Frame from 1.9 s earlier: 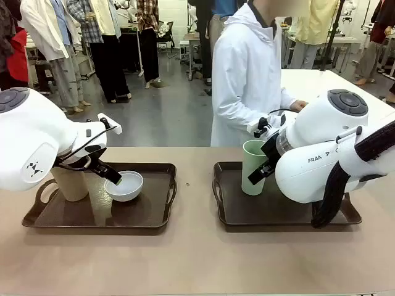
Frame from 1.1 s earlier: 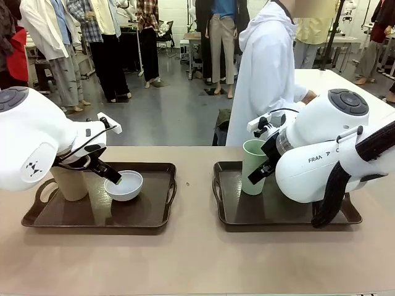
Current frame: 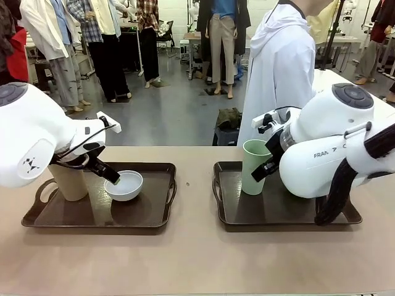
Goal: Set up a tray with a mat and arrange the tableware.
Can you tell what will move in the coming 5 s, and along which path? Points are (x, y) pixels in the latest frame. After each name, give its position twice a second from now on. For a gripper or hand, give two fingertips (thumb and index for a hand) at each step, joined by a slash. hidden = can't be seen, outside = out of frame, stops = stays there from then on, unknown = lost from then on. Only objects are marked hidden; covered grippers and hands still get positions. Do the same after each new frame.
beige cloth mat: hidden hidden hidden (312, 96) (293, 100) (274, 105) (245, 108) (202, 108) (160, 109) (141, 116) (127, 125)
hand on the left: outside outside outside (316, 95)/(323, 100) (288, 96)/(292, 102) (260, 97)/(262, 103) (227, 97)/(228, 103) (187, 97)/(189, 102) (147, 97)/(151, 101) (126, 104)/(130, 106) (108, 113)/(112, 116)
hand on the right: outside outside outside (307, 90)/(316, 89) (294, 94)/(301, 95) (282, 98)/(286, 102) (258, 101)/(261, 107) (217, 104)/(219, 109) (175, 106)/(178, 112) (159, 112)/(162, 118) (149, 119)/(153, 125)
robot's left gripper: (115, 182)/(95, 169) (104, 180)/(79, 170) (81, 181)/(53, 173) (33, 158)/(16, 169) (5, 149)/outside stops
robot's right gripper: (278, 166)/(256, 179) (307, 163)/(279, 175) (327, 167)/(296, 174) (380, 163)/(361, 153) outside outside stops

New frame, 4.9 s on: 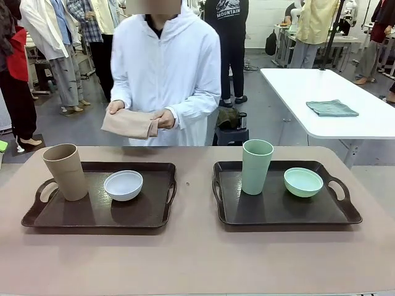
beige cloth mat: (130, 124) (116, 129) (106, 132) (105, 131) (112, 130) (121, 127) (128, 126) (137, 128) (141, 130) (141, 129) (137, 126)
hand on the left: (111, 112)/(115, 115) (93, 118)/(97, 121) (82, 122)/(85, 124) (81, 121)/(84, 123) (88, 119)/(92, 121) (99, 120)/(100, 124) (109, 121)/(106, 125) (120, 108)/(119, 114) (126, 104)/(125, 110) (124, 106)/(122, 112) (110, 107)/(106, 112)
hand on the right: (151, 118)/(156, 124) (139, 123)/(144, 127) (131, 125)/(136, 129) (130, 123)/(135, 128) (136, 121)/(141, 126) (140, 114)/(146, 119) (138, 105)/(143, 110) (134, 103)/(136, 108) (132, 103)/(133, 108) (135, 103)/(135, 109) (149, 103)/(150, 108)
robot's left gripper: (5, 150)/outside (5, 150)/outside (5, 150)/outside (4, 150)/outside (4, 150)/outside (2, 143)/outside outside outside (6, 141)/(3, 131) (6, 141)/(4, 130) (15, 149)/(19, 133)
robot's right gripper: outside outside outside outside outside outside/(382, 165) (328, 152)/(301, 148) (256, 144)/(222, 139) (234, 145)/(201, 137) (234, 140)/(200, 132) (210, 161)/(176, 157)

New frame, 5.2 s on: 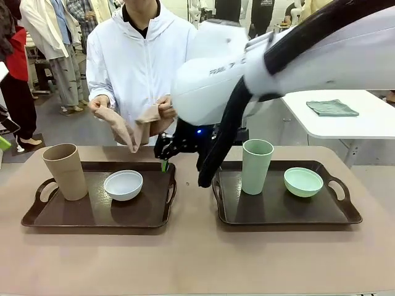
beige cloth mat: (135, 125) (122, 126) (117, 117) (118, 110) (124, 112) (128, 105) (130, 104) (133, 105) (133, 105) (127, 104) (124, 103)
hand on the left: (102, 107)/(97, 112) (83, 107)/(77, 111) (72, 97)/(65, 99) (78, 64)/(80, 68) (99, 57)/(98, 60) (123, 62)/(125, 64) (124, 65)/(126, 68) (118, 67)/(119, 71) (116, 68)/(116, 73) (120, 68)/(117, 72) (123, 68)/(118, 72)
hand on the right: (157, 102)/(159, 107) outside outside outside outside (135, 80)/(132, 86) outside outside outside outside (125, 71)/(118, 73)
robot's left gripper: (9, 148)/(18, 132) (10, 143)/(28, 128) (9, 143)/(27, 128) (17, 158)/(33, 143) (11, 177)/(29, 160) (25, 172)/(40, 156) (36, 172)/(49, 157) (38, 169)/(50, 154) (48, 168)/(59, 154) (58, 177)/(69, 162) (65, 186)/(78, 170)
robot's right gripper: (198, 169)/(165, 168) (171, 177)/(140, 176) (169, 174)/(138, 173) (171, 180)/(141, 179) (167, 188)/(137, 188) (160, 188)/(130, 187) (154, 185)/(125, 184) (152, 185)/(123, 184) (151, 186)/(122, 186) (149, 183)/(121, 183) (149, 181)/(121, 180)

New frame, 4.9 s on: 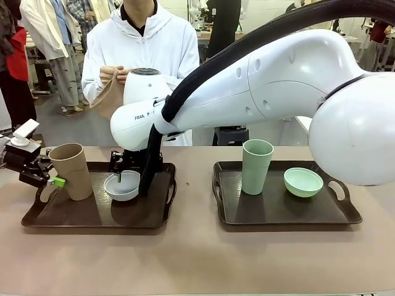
tan cup: (72, 171) (73, 172) (73, 172) (68, 167) (64, 163) (42, 135) (38, 132) stops
pale blue-white bowl: (123, 186) (123, 186) (123, 185) (121, 181) (120, 176) (116, 150) (116, 146) stops
beige cloth mat: (123, 102) (125, 104) (127, 105) (130, 105) (133, 105) (134, 114) (138, 109) (132, 109) (123, 110) (114, 154) (99, 173)
hand on the left: (122, 68)/(117, 72) (124, 70)/(119, 73) (125, 72)/(119, 75) (121, 76)/(118, 79) (117, 79)/(117, 83) (96, 76)/(92, 81) (79, 65)/(80, 71) (74, 63)/(70, 65) (57, 62)/(56, 67) (51, 139)/(54, 145) (14, 178)/(18, 187)
hand on the right: (125, 70)/(118, 73) (127, 71)/(121, 74) (130, 72)/(123, 75) outside outside (183, 76)/(180, 83) (188, 72)/(185, 76) (188, 69)/(185, 75) (188, 73)/(185, 79) (174, 138)/(168, 146) (165, 173)/(159, 181)
robot's left gripper: (64, 184)/(77, 168) (71, 190)/(84, 175) (74, 189)/(86, 175) (82, 184)/(84, 180) (67, 180)/(78, 166) (46, 155)/(61, 138) stops
robot's right gripper: (149, 181)/(121, 180) (148, 183)/(123, 182) (146, 189)/(128, 189) (141, 187)/(138, 188) (141, 176)/(139, 176) (140, 147)/(139, 147) stops

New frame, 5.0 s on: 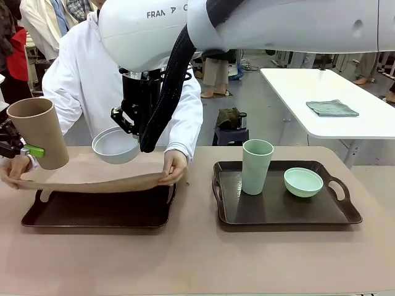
tan cup: (38, 133) (38, 133) (38, 133) (38, 133) (38, 133) (40, 136) (47, 153) (54, 170) (58, 173) (62, 175) (68, 179)
pale blue-white bowl: (116, 146) (116, 146) (116, 146) (116, 146) (117, 146) (117, 148) (123, 163) (129, 178) (131, 182) (131, 187) (131, 195)
beige cloth mat: (99, 173) (93, 195) (96, 199) (99, 203) stops
hand on the left: (14, 178)/(18, 187) (6, 212)/(25, 219) (45, 180)/(56, 182) (76, 154)/(80, 153) (73, 150)/(81, 151) outside outside outside outside outside outside
hand on the right: (165, 173)/(159, 181) (160, 205)/(154, 218) (167, 177)/(168, 186) (173, 154)/(179, 160) (179, 151)/(181, 156) (193, 148)/(196, 152) outside outside outside (206, 145)/(209, 149) (206, 143)/(209, 148)
robot's left gripper: (44, 154)/(59, 137) (44, 154)/(59, 137) (44, 154)/(59, 137) (44, 154)/(59, 137) (44, 154)/(59, 137) (44, 154)/(59, 137) (50, 174)/(66, 156) (56, 193)/(73, 174) (63, 193)/(77, 174) (63, 194)/(77, 175) (69, 197)/(83, 180)
robot's right gripper: (142, 146)/(141, 146) (142, 146)/(141, 146) (142, 146)/(141, 146) (142, 146)/(141, 146) (143, 147)/(141, 147) (142, 146)/(140, 146) (147, 156)/(146, 156) (150, 178)/(149, 178) (151, 184)/(149, 184) (151, 188)/(150, 188) (153, 195)/(146, 195)

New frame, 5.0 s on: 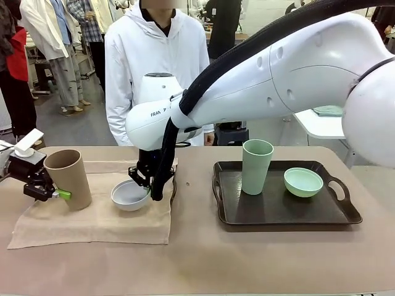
green cloth mat: (332, 109) (332, 109) (332, 109) (332, 109) (332, 109) (332, 109) (332, 109) (332, 109) (332, 107) (328, 102) (323, 102)
hand on the left: outside outside outside outside outside (305, 108)/(307, 112) (323, 105)/(326, 109) (339, 105)/(343, 110) (340, 106)/(343, 112) (335, 100)/(339, 107) (323, 98)/(327, 105)
hand on the right: (206, 143)/(209, 148) (203, 134)/(205, 139) (213, 127)/(214, 132) (226, 122)/(226, 128) outside (288, 93)/(295, 90) (303, 95)/(310, 93) (316, 97)/(323, 97) (321, 98)/(328, 99) (322, 91)/(330, 93) (319, 89)/(327, 91)
robot's left gripper: (69, 197)/(83, 180) (69, 199)/(85, 180) (59, 202)/(76, 182) (27, 191)/(45, 171) (9, 167)/(20, 147) outside (18, 125)/(4, 108) (16, 128)/(3, 111) (15, 128)/(3, 111) (16, 128)/(3, 111) (24, 139)/(6, 132)
robot's right gripper: (153, 195)/(146, 195) (154, 193)/(141, 193) (159, 184)/(133, 184) (162, 170)/(133, 170) (180, 150)/(148, 149) (196, 142)/(162, 142) (208, 141)/(173, 140) (207, 141)/(171, 140) (207, 141)/(172, 140) (207, 141)/(172, 140) (226, 135)/(191, 130)

